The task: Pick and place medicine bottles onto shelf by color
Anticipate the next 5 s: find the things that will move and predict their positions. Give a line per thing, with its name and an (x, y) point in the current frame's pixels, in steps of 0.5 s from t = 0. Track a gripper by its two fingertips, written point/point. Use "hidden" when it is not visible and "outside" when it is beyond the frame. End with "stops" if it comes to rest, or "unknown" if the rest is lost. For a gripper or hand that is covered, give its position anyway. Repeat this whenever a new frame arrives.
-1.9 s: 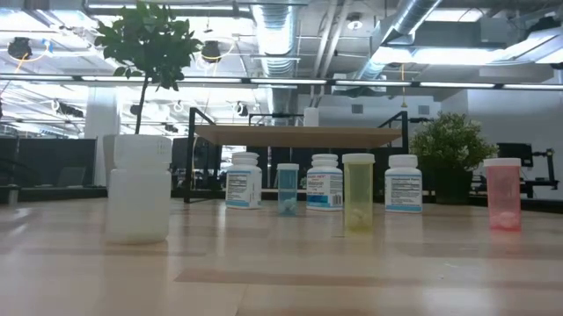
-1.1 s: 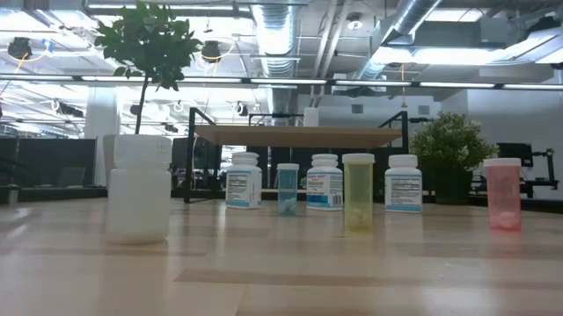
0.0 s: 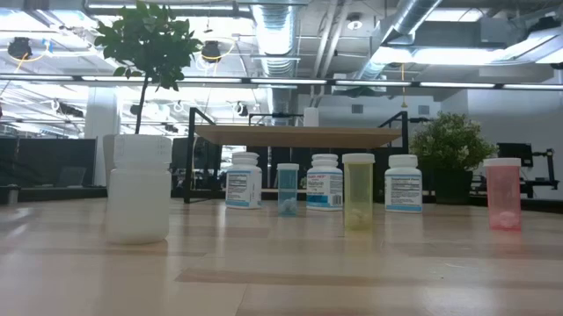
white bottle with yellow label: hidden hidden hidden hidden (368, 72) (367, 106) (365, 109) (363, 111) stops
robot's left gripper: outside outside outside outside outside outside outside outside outside (250, 9)/outside (293, 79)/(297, 78)
robot's right gripper: outside outside outside outside (366, 68)/(370, 72) (368, 104)/(371, 106) (368, 111)/(371, 113) (366, 112)/(372, 115) (344, 77)/(351, 82) (316, 30)/(324, 39) outside

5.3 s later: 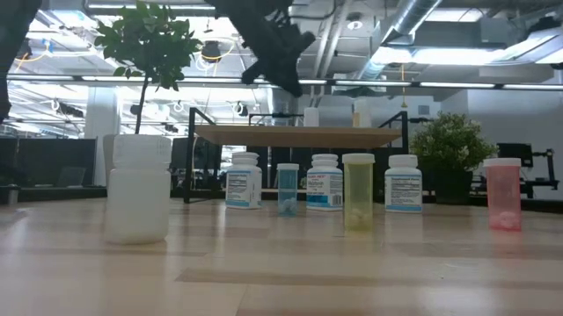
small white bottle: (311, 118) (311, 118) (321, 118) (330, 118) (337, 118) (337, 118) (343, 117) (346, 116) stops
robot's left gripper: (299, 96)/(299, 96) (290, 125)/(290, 125) (305, 123)/(305, 123) (320, 122)/(320, 122) (332, 115)/(332, 115) (320, 116)/(320, 116) (333, 125)/(333, 125) (342, 106)/(342, 106) (310, 47)/(310, 47) outside outside

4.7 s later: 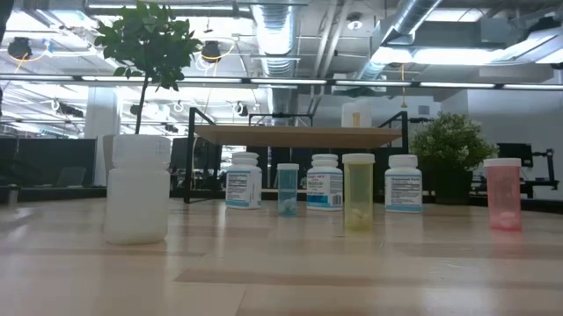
plain white bottle: (139, 189) (139, 189) (139, 189) (139, 189) (159, 189) (196, 154) (236, 110) (275, 67) (298, 71) (316, 88) (331, 103)
robot's left gripper: outside outside (102, 79)/(75, 46) (124, 146)/(102, 137) (168, 163)/(148, 157) (194, 171)/(179, 165) (183, 181)/(166, 177) (248, 92)/(248, 77) (321, 64)/(328, 57) (323, 96)/(330, 92) (329, 106)/(336, 102)

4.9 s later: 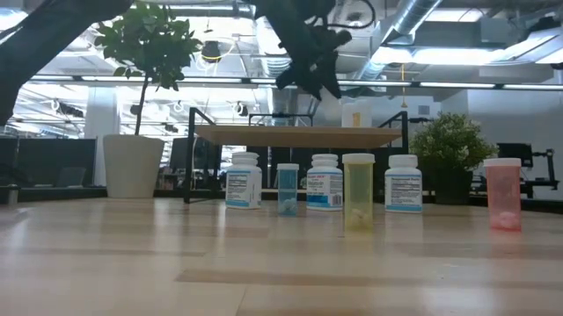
plain white bottle: (331, 102) (331, 107) (333, 108) (334, 110) (330, 114) (328, 114) (328, 114) (329, 114) (335, 113) (343, 112) (344, 112)
robot's left gripper: (329, 102)/(336, 98) (329, 107)/(337, 104) (332, 105)/(341, 101) (333, 104)/(342, 101) (332, 104)/(345, 99) (326, 71)/(338, 68) (300, 106)/(302, 106) (313, 115)/(313, 115) (323, 113)/(323, 113) (332, 108)/(332, 108) (320, 83)/(320, 83)

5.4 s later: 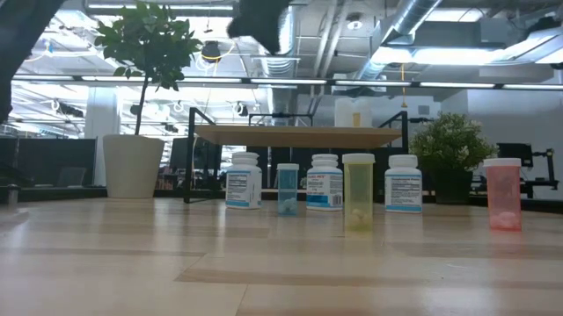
white bottle with blue label: (403, 183) (403, 183) (403, 183) (403, 183) (403, 183) (403, 183) (379, 148) (338, 88) (297, 28) (303, 66) (310, 104)
robot's left gripper: (274, 54)/(277, 52) (230, 2)/outside outside (153, 6)/outside (152, 10)/outside (151, 11)/outside (151, 10)/outside (152, 11)/outside (152, 11)/outside (156, 9)/outside (162, 7)/outside
robot's right gripper: outside (411, 8)/(410, 22) (445, 76)/(441, 91) (415, 114)/(415, 126) (418, 148)/(418, 151) (406, 174)/(409, 172) (400, 172)/(404, 171) (375, 112)/(378, 119) (300, 14)/(306, 26) (294, 76)/(299, 81) (309, 94)/(312, 98)

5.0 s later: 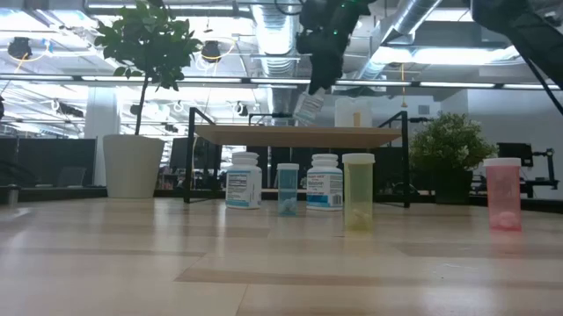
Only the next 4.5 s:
robot's right gripper: (309, 94)/(312, 98) (311, 98)/(313, 102) (308, 98)/(312, 102) (307, 46)/(315, 57) outside/(362, 13) (371, 45)/(376, 65) (325, 123)/(345, 133) (303, 121)/(325, 131) (303, 120)/(324, 130) (318, 131)/(341, 139)

